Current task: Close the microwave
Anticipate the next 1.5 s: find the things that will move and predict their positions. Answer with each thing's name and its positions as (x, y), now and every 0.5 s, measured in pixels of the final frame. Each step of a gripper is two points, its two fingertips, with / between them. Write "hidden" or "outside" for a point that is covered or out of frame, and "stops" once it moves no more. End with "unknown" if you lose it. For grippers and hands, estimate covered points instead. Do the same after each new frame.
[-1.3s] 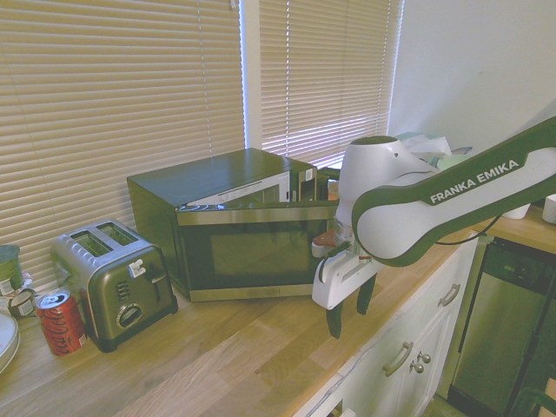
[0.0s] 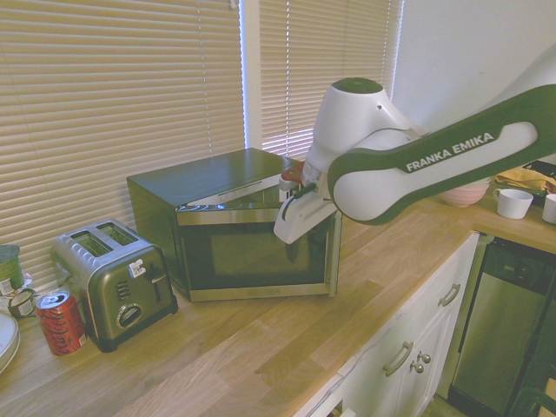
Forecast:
microwave door: (261, 252) (252, 241) (246, 234) (244, 233)
robot gripper: (293, 262)/(319, 244) (276, 236)/(302, 220) (263, 222)/(288, 207) (259, 223)/(281, 209)

